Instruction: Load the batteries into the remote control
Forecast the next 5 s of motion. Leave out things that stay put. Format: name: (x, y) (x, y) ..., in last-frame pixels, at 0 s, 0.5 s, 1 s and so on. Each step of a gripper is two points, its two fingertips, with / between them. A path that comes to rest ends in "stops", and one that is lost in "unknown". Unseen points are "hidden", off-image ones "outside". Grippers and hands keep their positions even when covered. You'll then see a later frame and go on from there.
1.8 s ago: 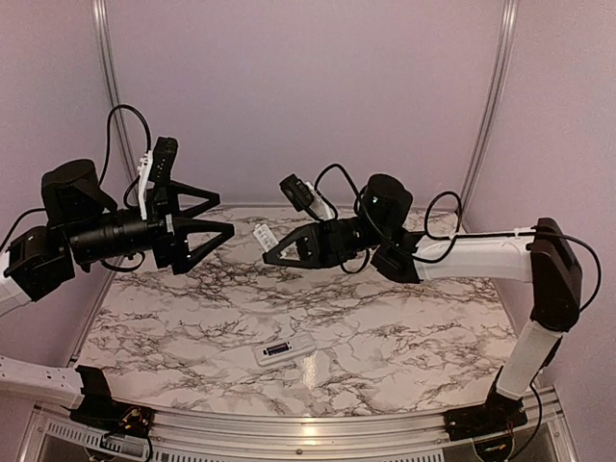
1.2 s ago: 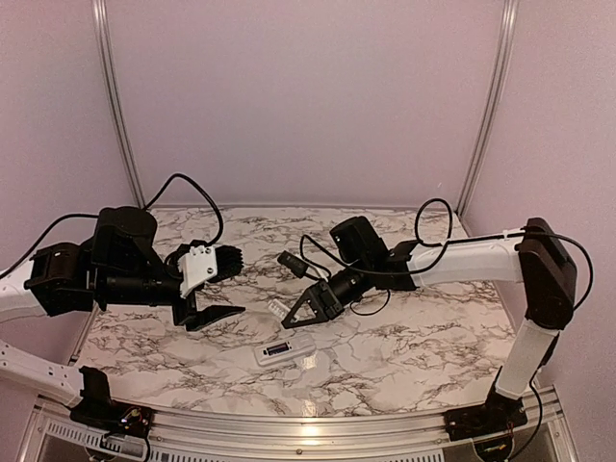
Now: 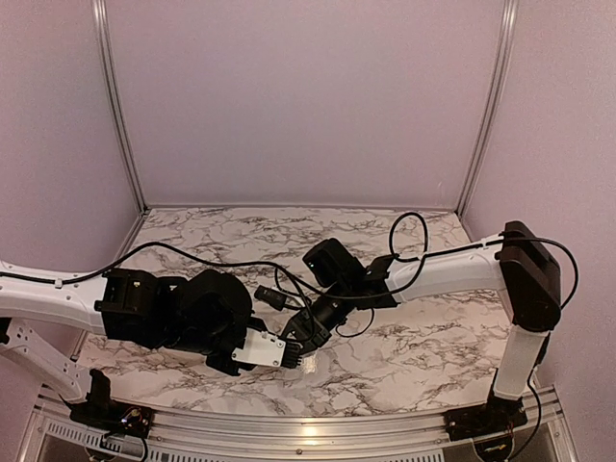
robot's left gripper: (270, 336)/(265, 355) (269, 337)/(265, 356) (267, 342)/(264, 357) (264, 341)/(262, 355) (262, 333)/(265, 344) (265, 343)/(269, 352) (274, 342)/(278, 351) stops
robot's right gripper: (273, 362)/(273, 362) (274, 363)/(274, 363) (275, 364)/(275, 364) (277, 356)/(277, 356) (324, 294)/(328, 297) (324, 290)/(332, 295) (331, 286)/(340, 292) stops

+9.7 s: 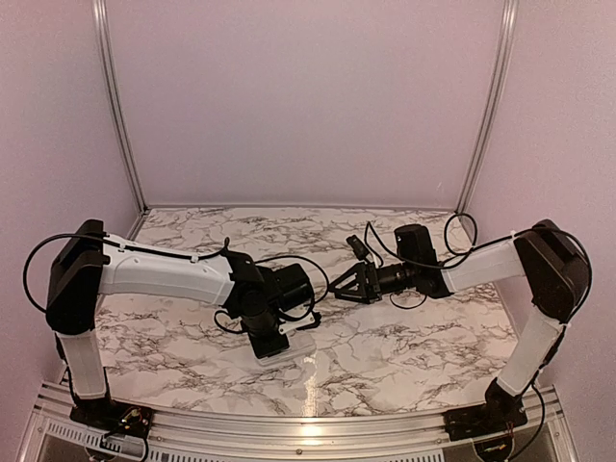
robot's left gripper: (271, 343)/(275, 352) (268, 340)/(275, 357) (263, 316)/(274, 336) (260, 321)/(271, 339) (261, 332)/(270, 348) (259, 328)/(271, 346) (243, 314)/(264, 323) (240, 336)/(261, 337) (248, 343)/(267, 345) (250, 347)/(265, 349) (239, 328)/(277, 339)
robot's right gripper: (330, 288)/(336, 295) (330, 288)/(337, 295) (330, 288)/(337, 295) (330, 288)/(337, 295) (330, 289)/(337, 296) (330, 290)/(337, 297) (314, 304)/(325, 304) (305, 323)/(320, 319) (301, 329)/(317, 323) (302, 330)/(318, 323) (312, 312)/(329, 308)

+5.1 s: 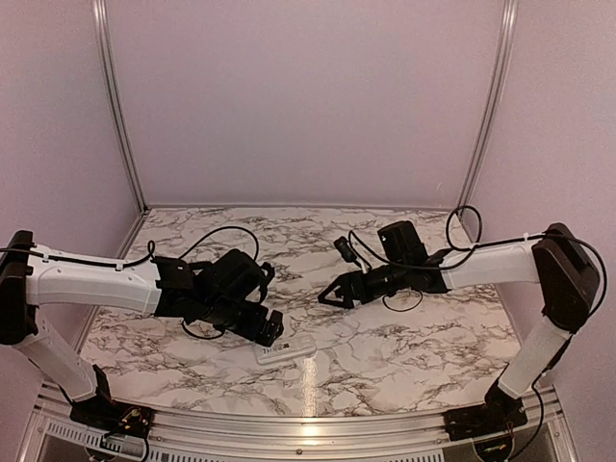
white remote control: (285, 349) (285, 349) (285, 350) (287, 350) (304, 287) (306, 279) (304, 275) (302, 270) (303, 270) (305, 283) (305, 302)
robot's left gripper: (245, 317)/(282, 332) (276, 321)/(298, 350) (285, 333)/(298, 358) (290, 340)/(298, 357) (308, 270)/(318, 286) (311, 259)/(313, 278) (311, 252)/(312, 272) (308, 254)/(310, 272) (266, 234)/(282, 259) (213, 244)/(242, 242) (208, 259)/(237, 258)
robot's right gripper: (319, 300)/(336, 295) (362, 256)/(380, 251) (389, 245)/(402, 243) (392, 248)/(404, 244) (379, 250)/(385, 240) (341, 259)/(330, 229) (315, 261)/(306, 234) (305, 258)/(299, 242) (304, 244)/(306, 234) (288, 282)/(301, 272) (284, 296)/(296, 285)

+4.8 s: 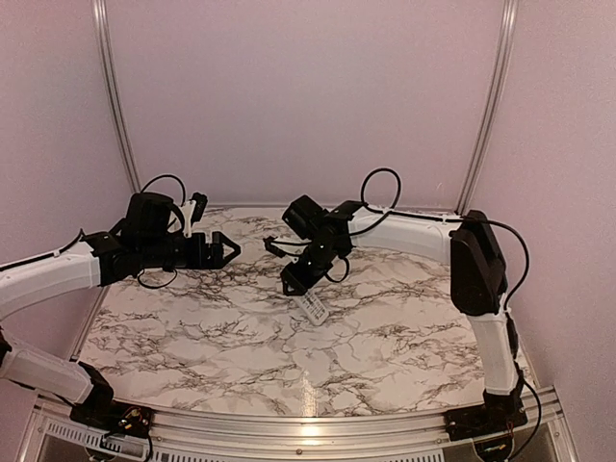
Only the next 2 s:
robot's left gripper: (210, 251)/(239, 250) (206, 262)/(236, 260) (204, 266)/(234, 265) (204, 267)/(234, 266) (209, 230)/(240, 224)
robot's right gripper: (287, 294)/(299, 283) (282, 298)/(294, 287) (281, 300)/(292, 290) (276, 303)/(292, 289) (279, 284)/(304, 267)

